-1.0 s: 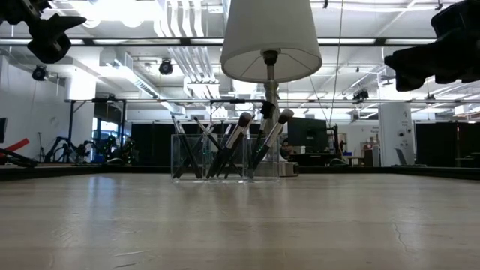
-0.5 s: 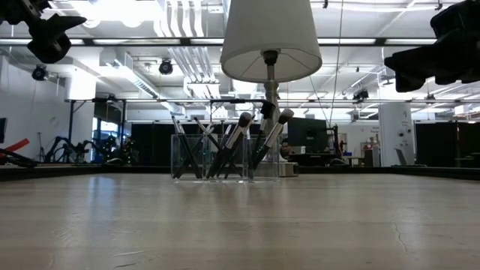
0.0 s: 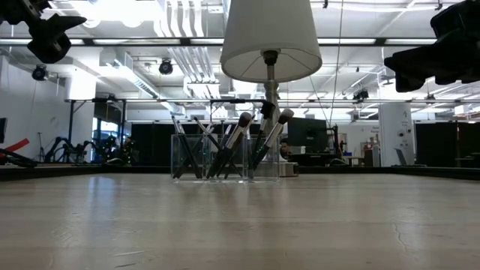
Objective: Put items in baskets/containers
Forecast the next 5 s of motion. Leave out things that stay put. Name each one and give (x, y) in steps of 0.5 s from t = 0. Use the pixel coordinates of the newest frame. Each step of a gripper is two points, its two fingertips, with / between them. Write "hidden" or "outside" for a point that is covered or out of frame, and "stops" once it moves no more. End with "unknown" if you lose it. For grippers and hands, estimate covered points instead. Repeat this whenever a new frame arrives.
robot's left gripper: (85, 23)/outside (91, 9)/outside (107, 26)/(84, 1) (116, 47)/(93, 26) (116, 70)/(93, 52) stops

